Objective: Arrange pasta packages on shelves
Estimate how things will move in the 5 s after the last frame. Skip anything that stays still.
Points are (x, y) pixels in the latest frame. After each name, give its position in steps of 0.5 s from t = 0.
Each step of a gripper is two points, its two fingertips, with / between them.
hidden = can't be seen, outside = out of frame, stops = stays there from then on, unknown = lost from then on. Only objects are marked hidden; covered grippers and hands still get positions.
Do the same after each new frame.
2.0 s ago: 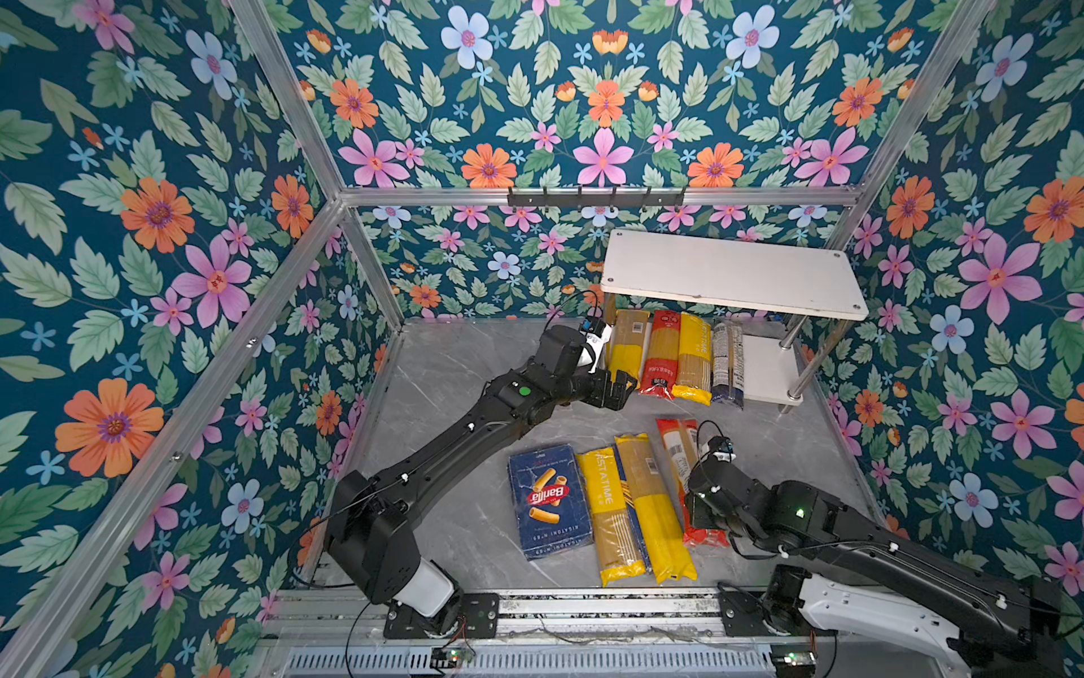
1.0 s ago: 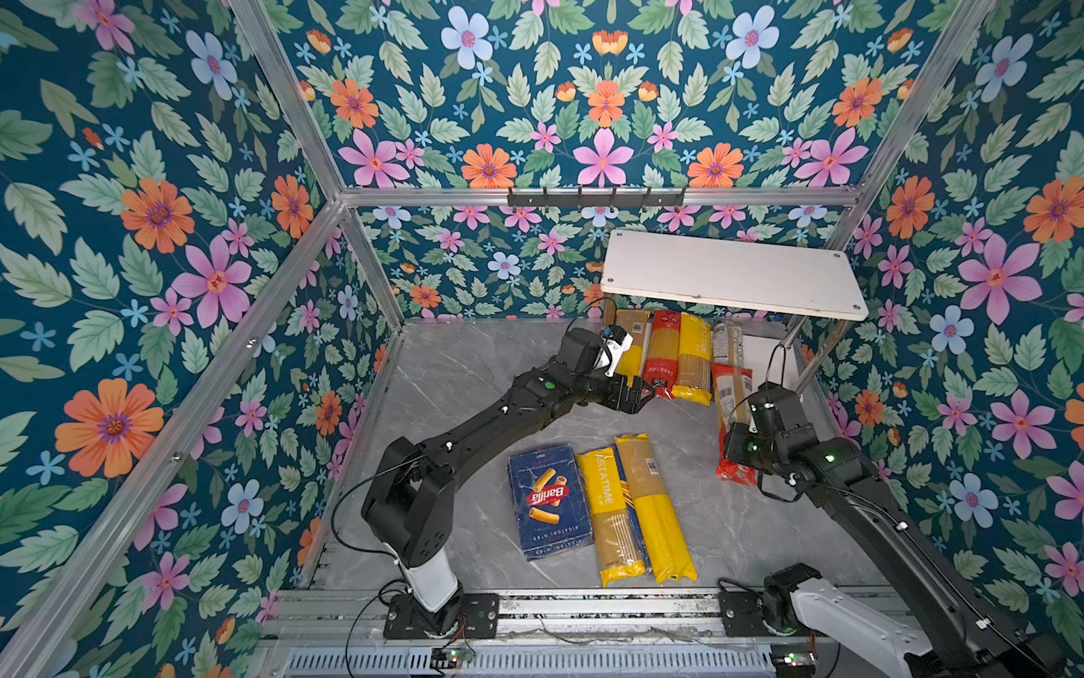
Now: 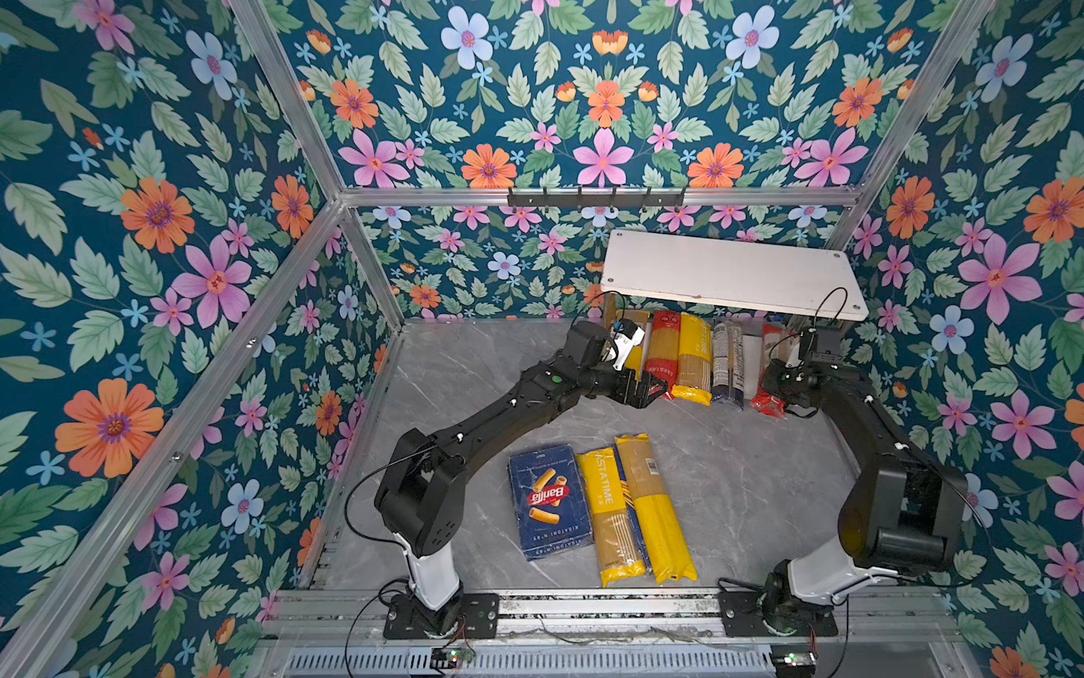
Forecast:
robot's left gripper: (635, 374)/(666, 387) (634, 369)/(667, 382) (632, 371)/(664, 385) (625, 374)/(658, 388) (609, 397)/(643, 412) (570, 436)/(606, 450) (560, 467)/(596, 479) (567, 452)/(606, 463) (578, 426)/(618, 439) (559, 425)/(602, 438) (552, 426)/(595, 438)
robot's right gripper: (766, 380)/(776, 385) (758, 379)/(767, 383) (753, 374)/(780, 384) (755, 378)/(787, 391) (741, 393)/(782, 410) (702, 410)/(745, 421) (657, 469)/(702, 469) (656, 512)/(700, 515) (642, 529)/(685, 528) (642, 530)/(668, 530) (655, 523)/(667, 523)

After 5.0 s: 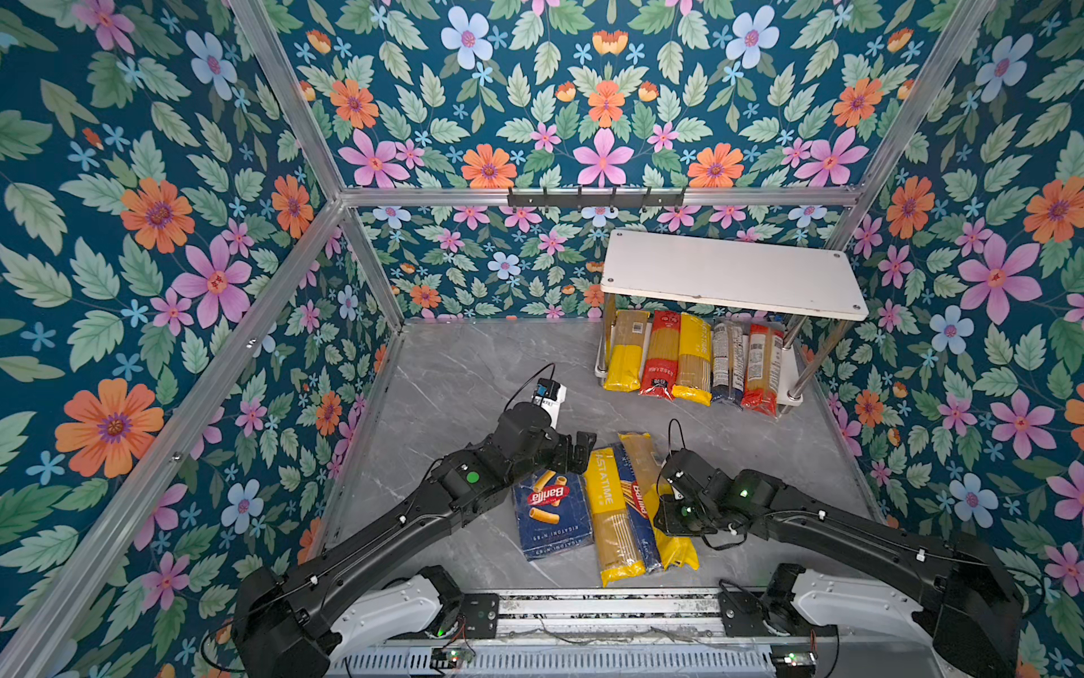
yellow spaghetti bag: (657, 500) (668, 477) (696, 433) (737, 360) (783, 303) (821, 256) (833, 259) (822, 281) stops
robot's left gripper: (552, 426)/(595, 438) (554, 421)/(596, 433) (549, 409)/(592, 420) (575, 369)/(619, 382) (649, 304)/(692, 320) (689, 303)/(728, 323) (692, 309)/(729, 330) (693, 312)/(729, 335) (682, 314)/(720, 338) (609, 359)/(651, 383) (537, 424)/(580, 439)
robot's right gripper: (655, 523)/(667, 523) (659, 507)/(670, 507) (689, 469)/(701, 468) (730, 386)/(744, 385) (774, 324)/(788, 327) (811, 281)/(824, 285) (823, 284)/(836, 287) (817, 274)/(860, 285) (811, 287)/(861, 299) (732, 376)/(778, 379) (666, 478)/(708, 470)

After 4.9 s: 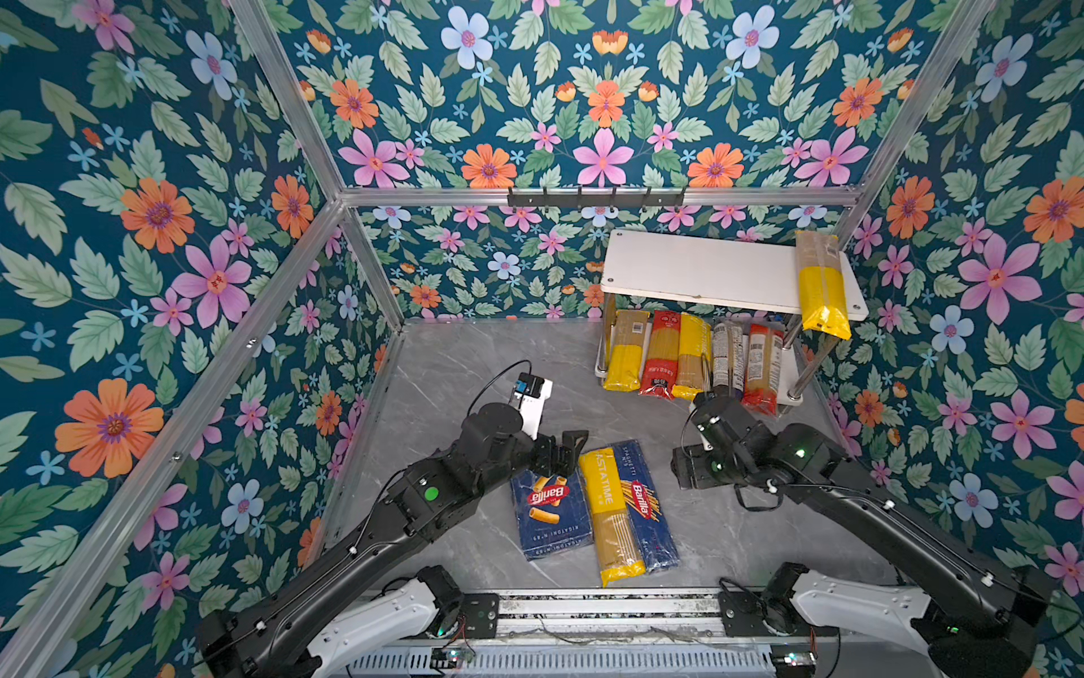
narrow blue Barilla spaghetti box: (642, 505) (642, 505) (642, 505) (643, 504) (647, 501) (653, 500) (663, 491) (674, 469) (699, 409) (737, 321) (773, 243)
robot's left gripper: (544, 419)/(588, 435) (514, 441)/(559, 453) (524, 444)/(569, 456) (522, 445)/(566, 457) (518, 446)/(563, 456) (517, 444)/(563, 454) (525, 433)/(570, 443) (534, 419)/(579, 431) (545, 392)/(593, 406) (560, 372)/(606, 389) (562, 361)/(607, 377)
robot's right gripper: (673, 467)/(717, 460) (652, 513)/(692, 506) (646, 530)/(684, 524) (637, 541)/(675, 535) (641, 537)/(678, 531) (654, 533)/(675, 530) (665, 520)/(684, 518) (679, 503)/(696, 500) (706, 450)/(724, 447) (735, 358)/(758, 358) (764, 266)/(786, 268)

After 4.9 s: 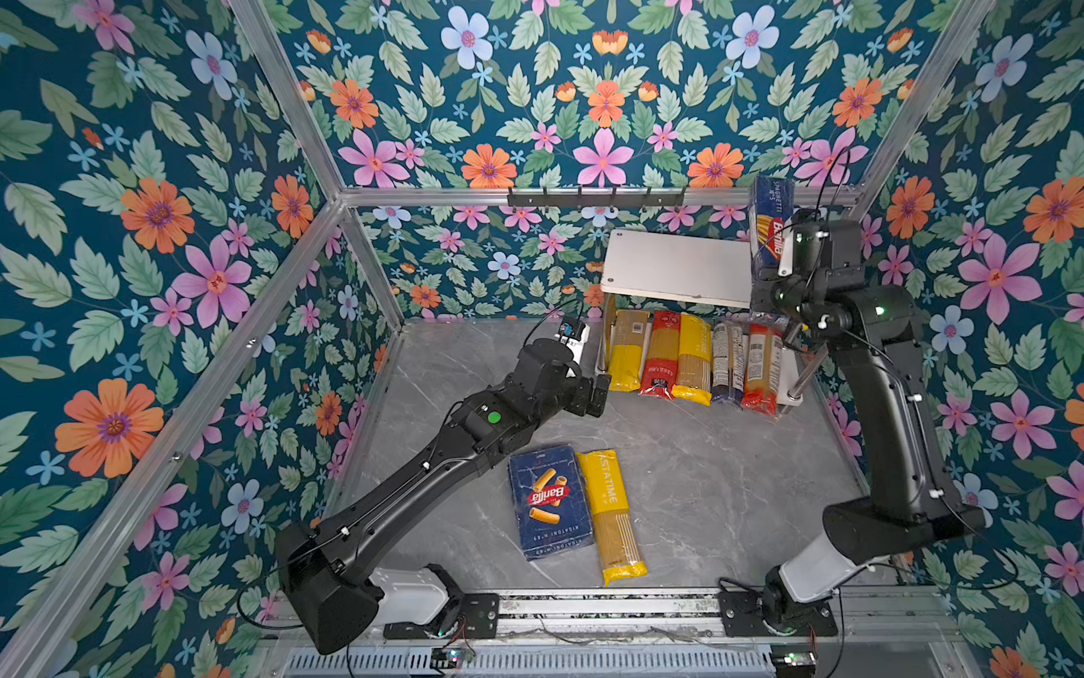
narrow blue Barilla spaghetti box: (771, 244) (783, 239) (778, 266) stops
yellow Pastatime spaghetti bag: (611, 515) (611, 515) (611, 515) (611, 515) (611, 515) (611, 515) (611, 515) (611, 515) (611, 515) (611, 515) (630, 501)
robot's left gripper: (562, 362)/(608, 379) (563, 358)/(607, 373) (567, 356)/(611, 371) (562, 360)/(606, 374) (551, 365)/(595, 377) (518, 394)/(562, 400) (502, 432)/(545, 430) (489, 455)/(533, 450) (486, 465)/(529, 458) (485, 477)/(527, 468) (488, 485)/(528, 475)
robot's right gripper: (761, 281)/(783, 283) (772, 266)/(794, 269) (772, 273)/(796, 276) (773, 273)/(811, 278) (767, 274)/(821, 282) (712, 349)/(764, 345) (660, 444)/(707, 429) (638, 509)/(680, 497) (607, 527)/(647, 515) (601, 531)/(641, 519) (614, 522)/(654, 515)

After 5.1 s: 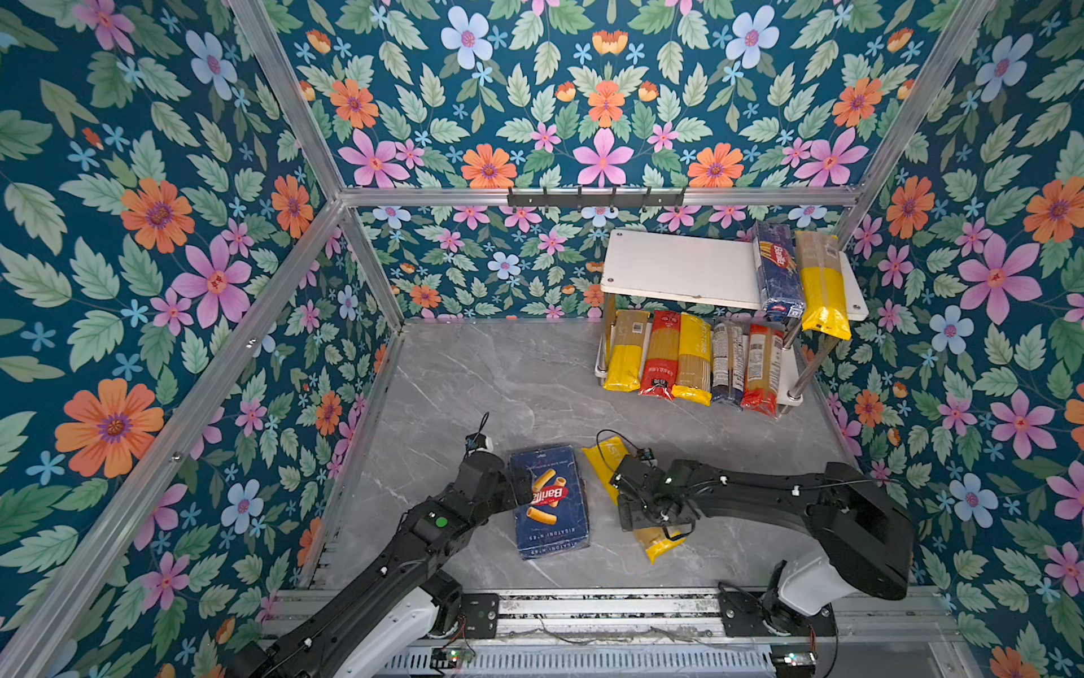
wide blue Barilla rigatoni box: (549, 500) (549, 500) (549, 500) (553, 500) (557, 500) (561, 500) (565, 500) stops
robot's left gripper: (489, 486)/(529, 476) (499, 493)/(531, 484) (506, 500)/(534, 489) (522, 499)/(542, 490) (527, 500)/(545, 491) (529, 497)/(546, 488) (532, 495)/(550, 485) (528, 482)/(553, 470) (501, 467)/(537, 454) (492, 477)/(528, 465) (509, 506)/(530, 495)
robot's right gripper: (629, 517)/(670, 512) (626, 509)/(668, 502) (587, 517)/(624, 511) (580, 499)/(614, 498) (574, 504)/(605, 507) (562, 501)/(589, 505) (562, 499)/(586, 503) (574, 497)/(590, 500) (575, 479)/(591, 481) stops

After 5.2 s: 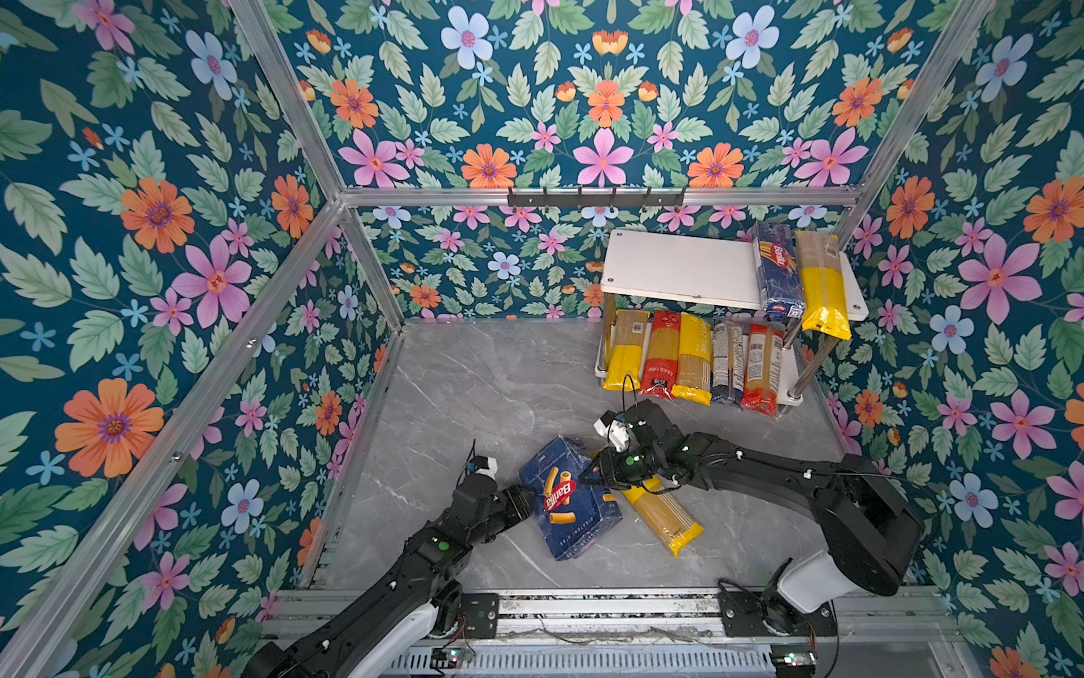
wide blue Barilla rigatoni box: (569, 497) (568, 496) (567, 495) (565, 493) (568, 482) (583, 456) (626, 394) (673, 309) (705, 260) (723, 243) (715, 253)
robot's left gripper: (519, 503)/(537, 493) (537, 489)/(547, 484) (537, 482)/(546, 477) (536, 480)/(545, 475) (528, 466)/(552, 456) (493, 451)/(531, 441) (491, 432)/(534, 425) (513, 400)/(555, 398) (528, 383)/(570, 382) (540, 382)/(580, 380) (541, 384)/(580, 382)
robot's right gripper: (580, 479)/(589, 481) (579, 485)/(594, 489) (570, 490)/(585, 495) (563, 485)/(579, 492) (572, 470)/(580, 473) (589, 455)/(597, 458) (638, 390)/(647, 393) (688, 300)/(699, 303) (738, 239)/(748, 245) (734, 237)/(748, 249) (739, 237)/(765, 255)

